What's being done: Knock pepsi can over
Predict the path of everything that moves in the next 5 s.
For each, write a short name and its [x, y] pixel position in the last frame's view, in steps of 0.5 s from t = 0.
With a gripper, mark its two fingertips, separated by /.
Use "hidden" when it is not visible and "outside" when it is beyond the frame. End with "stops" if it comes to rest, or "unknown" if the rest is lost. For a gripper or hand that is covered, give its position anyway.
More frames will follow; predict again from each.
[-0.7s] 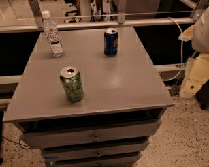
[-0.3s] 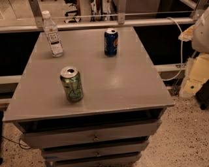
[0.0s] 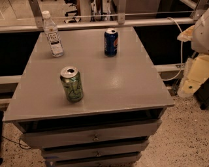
blue Pepsi can: [111, 42] [111, 42] [111, 42] [111, 42] [111, 42] [111, 42] [111, 42] [107, 44] [100, 53] [94, 61] [94, 63]
robot gripper: [183, 95]/[178, 38] [166, 88]/[167, 39] [146, 75]/[155, 32] [131, 61]/[144, 26] [119, 52]/[134, 25] [112, 51]/[126, 28] [107, 52]/[119, 31] [103, 53]/[109, 30] [103, 56]/[104, 32] [105, 60]/[103, 34] [107, 62]/[107, 35]

